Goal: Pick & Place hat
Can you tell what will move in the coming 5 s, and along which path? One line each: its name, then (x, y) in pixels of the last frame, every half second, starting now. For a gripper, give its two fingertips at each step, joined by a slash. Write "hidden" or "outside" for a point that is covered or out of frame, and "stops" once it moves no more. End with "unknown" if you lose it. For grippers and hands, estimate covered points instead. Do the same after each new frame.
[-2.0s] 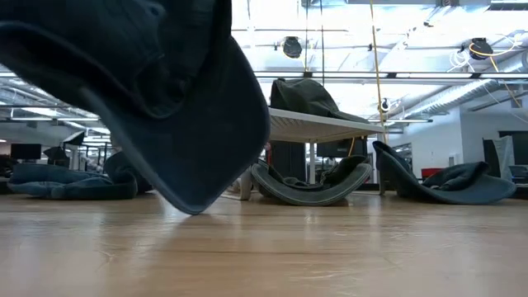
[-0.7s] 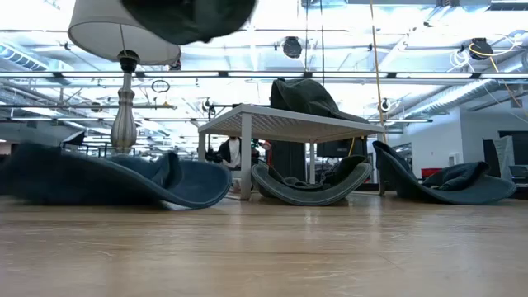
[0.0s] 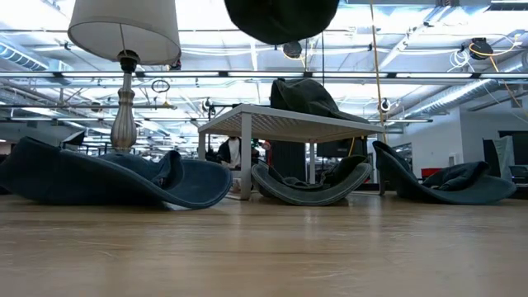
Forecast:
dark green baseball cap: (281, 14) (303, 13) (307, 12) (328, 3) hidden hidden hidden hidden hidden hidden hidden

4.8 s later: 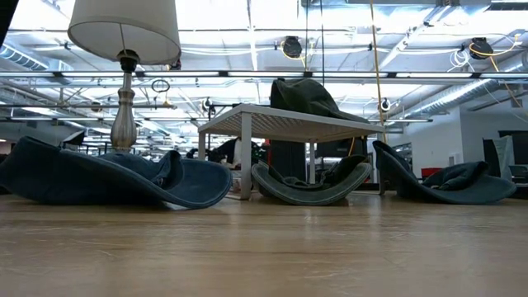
dark green baseball cap: hidden hidden hidden hidden hidden (228, 17) (250, 18) (282, 22) (304, 40) (309, 57) (310, 72)
robot's left gripper: outside outside outside outside outside outside outside outside outside (317, 24)/(318, 23) (311, 50)/(312, 49)

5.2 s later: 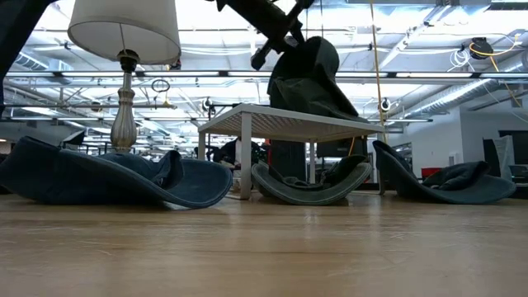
dark green baseball cap: (310, 78) (309, 84) (309, 87) (312, 92) stops
robot's left gripper: (309, 55)/(310, 54) (296, 73)/(297, 73) (300, 78)/(301, 77) (301, 86)/(304, 83) (285, 90)/(299, 80) (268, 66)/(285, 51) (264, 26)/(279, 3) outside outside outside outside
robot's right gripper: outside outside outside outside outside outside outside outside outside outside (356, 31)/(340, 34)

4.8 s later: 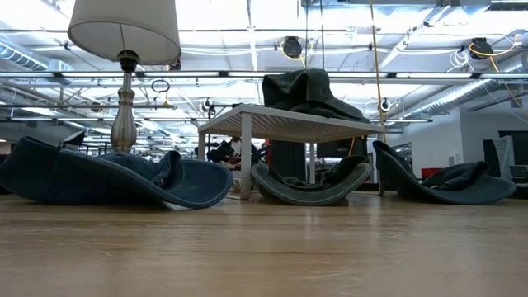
dark green baseball cap: (311, 182) (311, 182) (311, 182) (311, 182) (308, 182) (341, 178) (390, 154) (446, 103) hidden hidden hidden
dark grey baseball cap: (441, 177) (441, 177) (441, 177) (441, 177) (441, 177) (447, 177) (451, 177) hidden (452, 177) stops
robot's right gripper: outside/(336, 5) (369, 83)/(348, 75) (397, 174)/(369, 152) (373, 176)/(344, 151) (359, 174)/(335, 157) (375, 164)/(372, 162) (457, 81)/(455, 81) outside outside outside outside

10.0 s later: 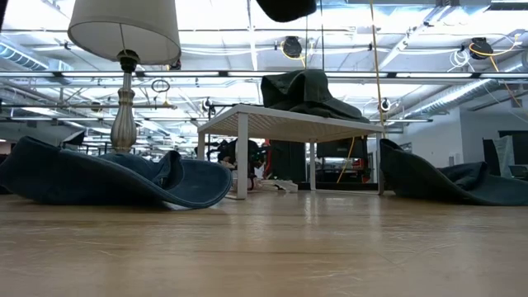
dark green baseball cap: (286, 6) (297, 31) (306, 57) (313, 75) (315, 82) (315, 85) stops
robot's left gripper: outside outside (315, 25)/(316, 24) (319, 40)/(319, 39) (305, 55)/(306, 54) (295, 75)/(298, 74) (288, 79)/(303, 71) (270, 68)/(288, 57) (247, 44)/(265, 29) (204, 1)/outside outside

